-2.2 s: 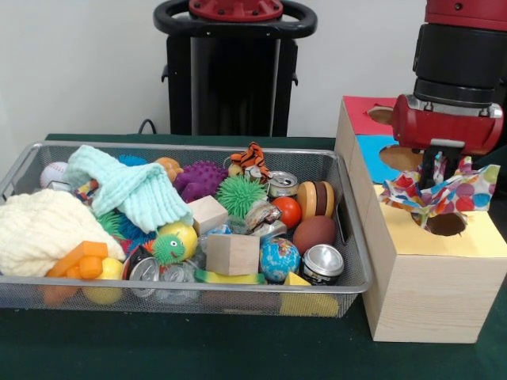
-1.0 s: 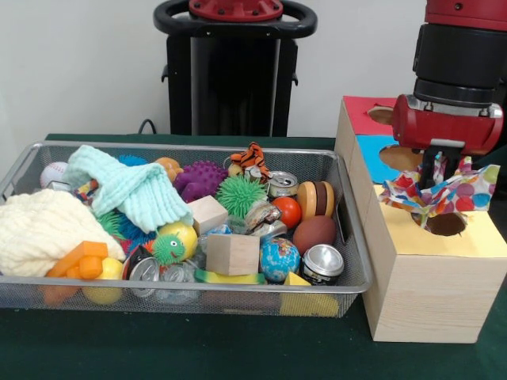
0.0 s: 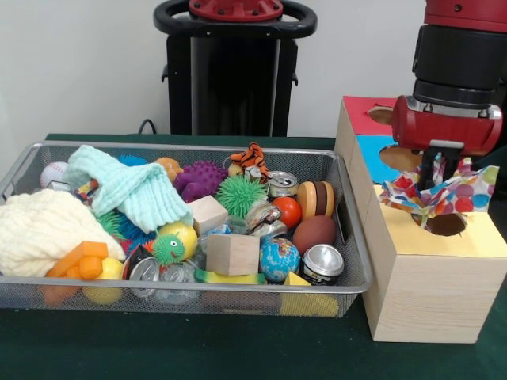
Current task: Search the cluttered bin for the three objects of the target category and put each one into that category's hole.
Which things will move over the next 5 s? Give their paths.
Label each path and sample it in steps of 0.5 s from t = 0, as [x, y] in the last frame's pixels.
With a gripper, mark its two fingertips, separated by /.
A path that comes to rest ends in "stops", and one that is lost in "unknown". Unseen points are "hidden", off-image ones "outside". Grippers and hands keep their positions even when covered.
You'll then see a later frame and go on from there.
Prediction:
gripper: [423, 208]/[423, 208] [427, 200]/[427, 200] [425, 202]/[425, 202] [416, 212]/[416, 212] [415, 215]/[415, 215] [417, 215]/[417, 215] [419, 215]/[419, 215] [445, 214]/[412, 212] [449, 213]/[416, 211] [461, 204]/[428, 202] [473, 196]/[439, 194]

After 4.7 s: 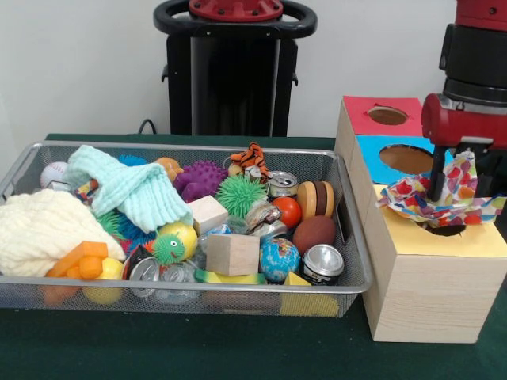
colorful polka-dot crumpled paper: [443, 196] [442, 198] [441, 199] [441, 201] [440, 204] [438, 209] [438, 214] [440, 217] [440, 220] stops
gripper: [466, 201]/[433, 199] [468, 195]/[446, 193] [453, 192]/[453, 192] [448, 199]/[448, 199] [439, 214]/[439, 214] [426, 224]/[426, 224] [416, 235]/[416, 235] [420, 242]/[420, 242] [419, 255]/[419, 255] [417, 262]/[417, 262] [417, 260]/[417, 260]

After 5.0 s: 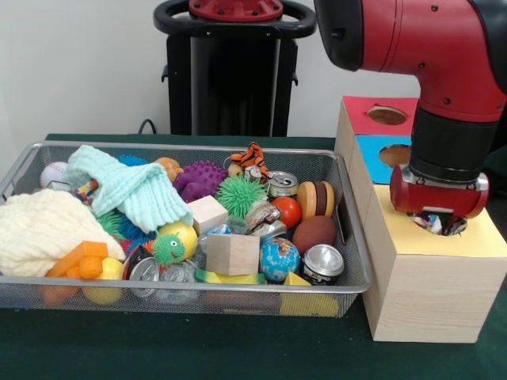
colorful polka-dot crumpled paper: [439, 221] [436, 210] [436, 206] stops
gripper: [417, 261]/[417, 261] [418, 229]/[418, 229] [421, 210]/[421, 210] [428, 200]/[428, 200] [442, 190]/[442, 190] [466, 191]/[466, 191] [476, 205]/[476, 205] [468, 213]/[468, 213] [466, 210]/[466, 210] [451, 205]/[451, 205] [422, 193]/[422, 193]

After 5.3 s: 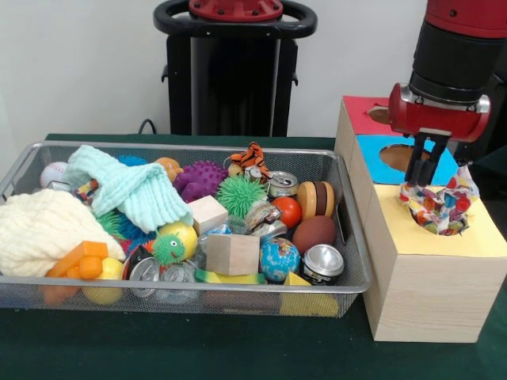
colorful polka-dot crumpled paper: [440, 203] [440, 203] [442, 207] [443, 208] [443, 210] [433, 217] [434, 216] hidden hidden hidden hidden
gripper: [411, 183]/[411, 183] [424, 178]/[424, 178] [451, 196]/[451, 196] [452, 199]/[452, 199] [450, 210]/[450, 210] [435, 228]/[435, 228] [433, 231]/[433, 231] [415, 243]/[415, 243] [412, 271]/[412, 271] [417, 268]/[417, 268] [421, 261]/[421, 261]

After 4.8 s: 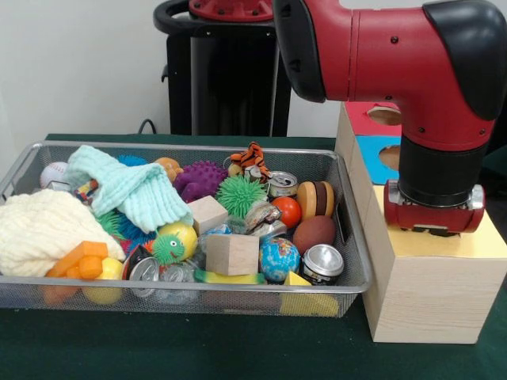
gripper: [419, 265]/[419, 265] [432, 245]/[432, 245] [454, 219]/[454, 219] [505, 170]/[505, 170] outside outside [446, 94]/[446, 94] [328, 135]/[328, 135] [167, 172]/[167, 172] [15, 172]/[15, 172] outside

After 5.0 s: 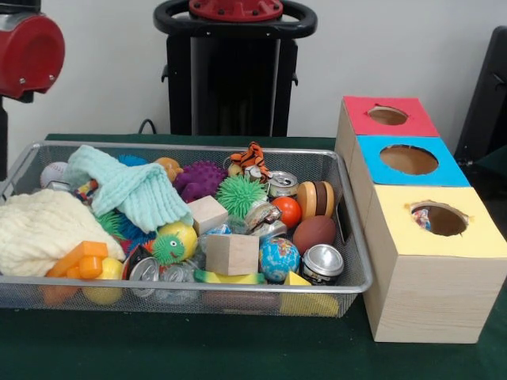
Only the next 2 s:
gripper: outside [49, 209]/[49, 209] [92, 250]/[92, 250] [101, 259]/[101, 259] [115, 223]/[115, 223]

